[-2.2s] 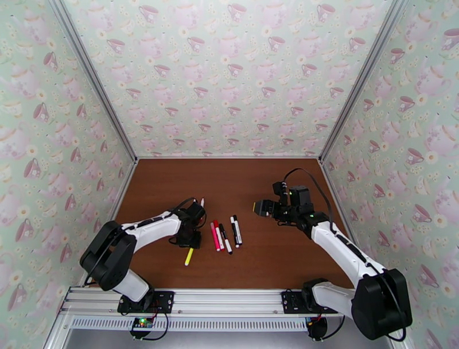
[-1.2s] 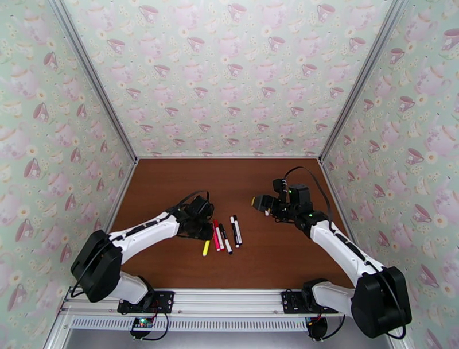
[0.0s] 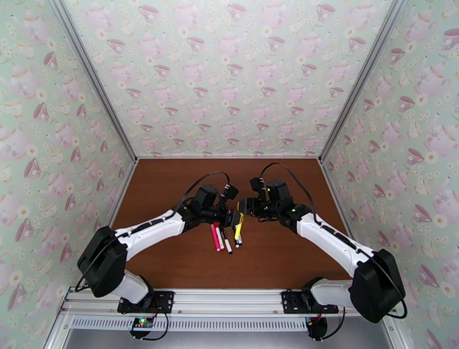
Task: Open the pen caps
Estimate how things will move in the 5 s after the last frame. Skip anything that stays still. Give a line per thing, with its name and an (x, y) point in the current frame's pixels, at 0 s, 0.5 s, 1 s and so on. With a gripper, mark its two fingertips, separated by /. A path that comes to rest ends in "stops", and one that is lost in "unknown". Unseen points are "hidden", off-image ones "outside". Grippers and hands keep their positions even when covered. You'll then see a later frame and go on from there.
yellow highlighter: (240, 223) (242, 223) (242, 220) (242, 219) (242, 220) (242, 222) (236, 221) (225, 214) (223, 217) stops
left gripper: (239, 217)/(240, 220) (242, 217)/(243, 220) (244, 223)/(242, 225) (245, 224)/(242, 227) (246, 226)/(243, 228) (245, 228)/(242, 230) (239, 226)/(236, 229) (230, 219)/(227, 222) stops
right gripper: (237, 206)/(243, 213) (237, 206)/(242, 211) (239, 203)/(242, 207) (239, 203)/(242, 206) (247, 196)/(250, 199) (255, 190)/(258, 193) (262, 195)/(265, 198) (274, 206)/(277, 208) (276, 210)/(278, 211) stops

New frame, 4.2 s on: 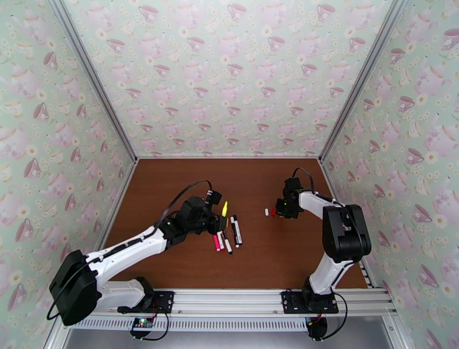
yellow highlighter: (222, 218) (223, 217) (223, 216) (221, 214) (215, 209) (209, 210) stops
left gripper: (227, 223)/(224, 225) (228, 222)/(224, 224) (228, 221)/(224, 223) (225, 219)/(223, 221) (216, 215)/(221, 216) (210, 214)/(215, 215) (207, 214)/(215, 216) (203, 214)/(215, 215) (203, 217)/(215, 219) (205, 224)/(216, 225) (207, 231)/(217, 232)
right gripper: (276, 211)/(279, 213) (275, 209)/(279, 212) (273, 208)/(280, 211) (270, 205)/(277, 211) (265, 202)/(271, 209) (265, 202)/(271, 209) (265, 202)/(271, 209) (257, 207)/(264, 214) (251, 211)/(258, 218) (247, 213)/(255, 220) (244, 215)/(252, 222)

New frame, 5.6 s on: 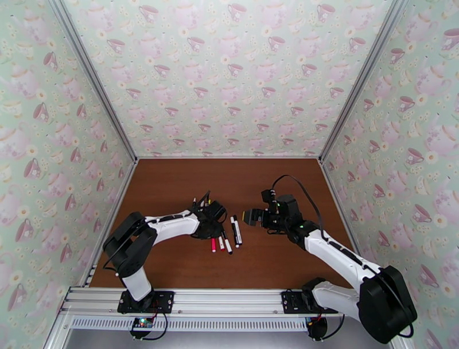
pink highlighter: (213, 238) (212, 241) (218, 237) (225, 235) (231, 234) (237, 237) (240, 238) (241, 237) (239, 237) stops
translucent pink cap: hidden hidden (220, 223) (227, 221) (235, 219) (242, 223) hidden hidden hidden hidden hidden
left gripper: (210, 235)/(216, 236) (210, 238)/(215, 239) (217, 235)/(221, 236) (225, 233)/(226, 235) (232, 231)/(232, 234) (239, 234)/(237, 237) (243, 235)/(240, 238) (244, 235)/(241, 238) (244, 238)/(241, 241) (245, 243)/(242, 244) (245, 243)/(242, 245)
right gripper: (243, 216)/(250, 223) (245, 218)/(252, 224) (247, 218)/(254, 225) (246, 216)/(253, 223) (244, 214)/(252, 221) (244, 216)/(251, 223) (239, 220)/(246, 226) (239, 221)/(243, 225) (239, 219)/(242, 222) stops

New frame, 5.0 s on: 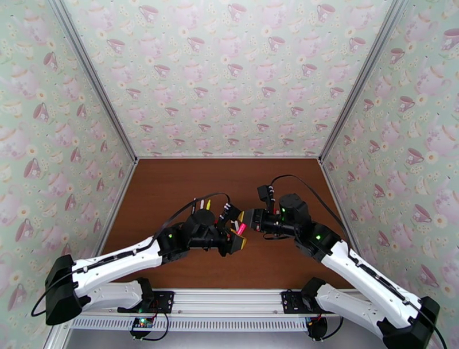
pink highlighter: (237, 236) (238, 236) (238, 238) (237, 241) (237, 244) (228, 233) (221, 225) stops
left gripper: (245, 243)/(242, 245) (245, 243)/(242, 244) (244, 246)/(241, 248) (243, 250)/(239, 251) (242, 253)/(238, 254) (234, 242)/(231, 244) (228, 233)/(225, 235) stops
right gripper: (239, 216)/(242, 220) (241, 216)/(245, 220) (246, 211)/(249, 214) (251, 206)/(254, 209) (257, 201)/(259, 204) (258, 206)/(261, 209) (262, 214)/(265, 216) (270, 213)/(273, 215) (279, 212)/(282, 214) stops

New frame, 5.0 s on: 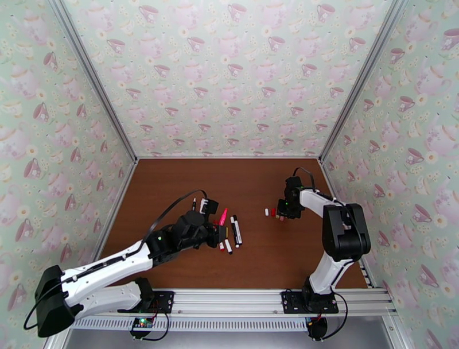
pink highlighter: (220, 225) (221, 221) (219, 213) (218, 211) (214, 211) (213, 210) (211, 211) stops
left gripper: (227, 232)/(224, 234) (227, 228)/(224, 230) (220, 220)/(225, 222) (220, 217)/(225, 219) (215, 216)/(220, 217) (214, 216)/(221, 217) (212, 216)/(221, 218) (209, 215)/(219, 216) (205, 214)/(218, 215) (202, 223)/(216, 225) (208, 231)/(221, 232)
right gripper: (278, 213)/(285, 215) (270, 205)/(277, 211) (265, 216)/(272, 223) (265, 218)/(272, 225) (264, 218)/(271, 225) (264, 218)/(271, 225) (264, 218)/(271, 225) (263, 219)/(271, 227) (263, 221)/(270, 229) (262, 224)/(270, 231) (262, 225)/(269, 232)

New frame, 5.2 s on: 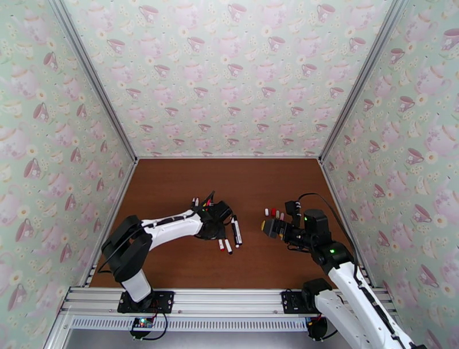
white marker with red cap: (219, 236) (218, 236) (217, 236) (216, 237) (221, 237) (235, 241) (242, 243) stops
left gripper: (211, 235)/(223, 236) (213, 235)/(222, 236) (214, 236)/(220, 237) (214, 237)/(219, 238) (219, 238)/(222, 240) (236, 243)/(234, 246) (243, 247)/(240, 249) stops
right gripper: (262, 225)/(269, 232) (262, 225)/(269, 232) (262, 225)/(269, 232) (262, 225)/(269, 232) (260, 225)/(267, 232) (252, 224)/(259, 231) (243, 225)/(250, 232) (241, 225)/(248, 231) (242, 225)/(247, 230) stops

